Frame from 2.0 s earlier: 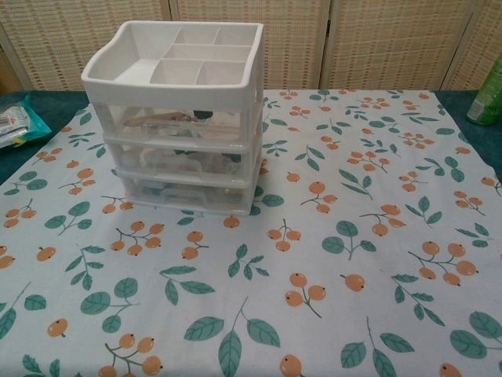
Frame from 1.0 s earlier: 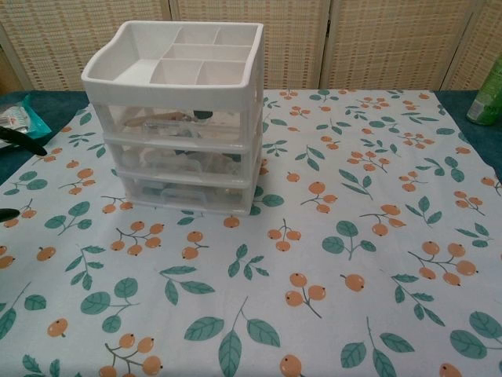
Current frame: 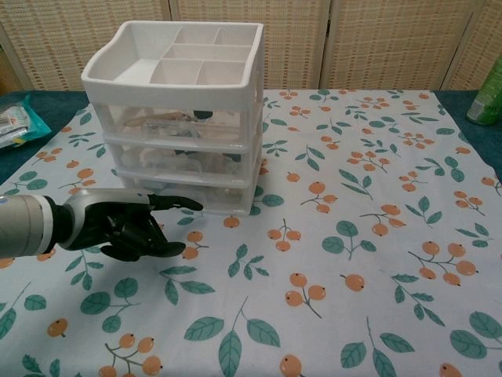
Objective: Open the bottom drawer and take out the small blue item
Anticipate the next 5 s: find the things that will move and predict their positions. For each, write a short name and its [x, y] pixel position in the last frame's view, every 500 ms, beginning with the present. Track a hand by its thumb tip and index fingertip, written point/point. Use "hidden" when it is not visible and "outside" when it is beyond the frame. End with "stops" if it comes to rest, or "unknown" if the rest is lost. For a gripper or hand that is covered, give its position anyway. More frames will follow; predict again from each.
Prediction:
silver and black robot hand: [184, 247]/[201, 208] [189, 240]/[197, 206] [189, 240]/[191, 207] [196, 235]/[197, 205] [204, 231]/[205, 205] [202, 229]/[205, 207] [199, 230]/[204, 207] [197, 231]/[202, 208] [201, 228]/[204, 208] [196, 232]/[204, 214] [183, 240]/[191, 213]

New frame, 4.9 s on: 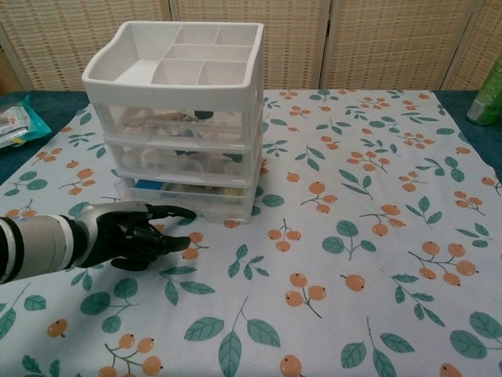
clear plastic drawer: [191, 180] [191, 180] [191, 180] [191, 180] [191, 182] [185, 198] [180, 215] [178, 218] stops
small blue and white tile: [148, 188] [148, 188] [148, 188] [148, 188] [147, 192] [139, 210] [130, 231] [127, 235] stops
beige plush keychain: [201, 171] [201, 171] [201, 171] [201, 171] [200, 174] [198, 188] [194, 204] stops
yellow binder clip: [234, 192] [234, 192] [234, 192] [234, 192] [233, 194] [231, 213] [228, 232] [227, 237] stops
silver and black robot hand: [188, 241]/[195, 217] [163, 236]/[176, 199] [155, 221]/[174, 180] [162, 225]/[177, 188] [169, 227]/[184, 203] [161, 242]/[177, 221] [152, 260]/[170, 240] [146, 259]/[173, 225] [136, 199]/[163, 201] [131, 205]/[152, 226] [119, 220]/[133, 236]

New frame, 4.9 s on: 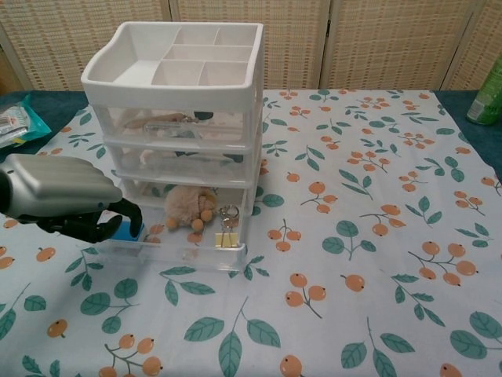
small blue and white tile: [127, 235] [128, 235] [130, 231] [131, 228] [132, 228] [133, 229] [142, 237] [142, 237] [142, 237] [152, 238] [155, 238]
silver and black robot hand: [119, 219]/[134, 235] [118, 225]/[128, 240] [125, 223]/[134, 237] [127, 206]/[140, 219] [118, 195]/[131, 207] [115, 206]/[123, 218] [131, 208]/[141, 223] [111, 216]/[120, 231] [108, 224]/[111, 237] [125, 218]/[133, 231] [130, 229]/[142, 243]

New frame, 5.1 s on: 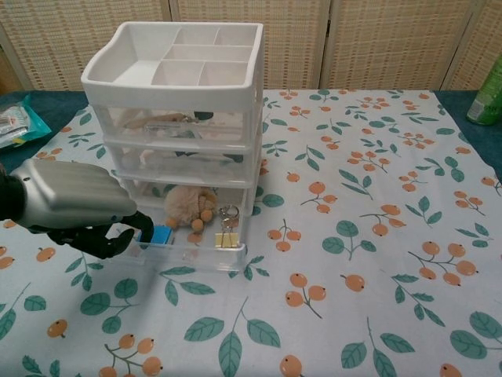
silver and black robot hand: [130, 232]/[143, 247] [141, 230]/[142, 251] [141, 223]/[148, 241] [137, 226]/[149, 241] [137, 232]/[149, 245] [139, 227]/[157, 235] [136, 220]/[169, 208] [137, 223]/[181, 201] [142, 225]/[188, 206] [145, 226]/[191, 214] [136, 230]/[183, 217]

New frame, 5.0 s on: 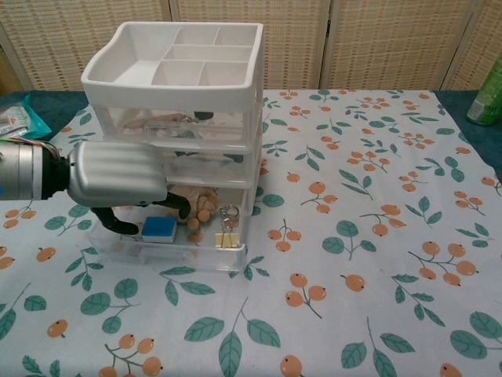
small blue and white tile: [159, 230] [159, 230] [159, 230] [158, 230] [158, 230] [160, 229] [157, 220] [125, 196] [74, 200] [67, 225] [74, 241]
silver and black robot hand: [136, 230]/[183, 217] [136, 232]/[182, 218] [137, 236]/[180, 222] [140, 237]/[178, 223] [142, 237]/[177, 224] [144, 236]/[178, 222] [140, 229]/[175, 211] [109, 208]/[144, 185] [58, 214]/[92, 188] [52, 239]/[85, 213] [42, 210]/[88, 163]

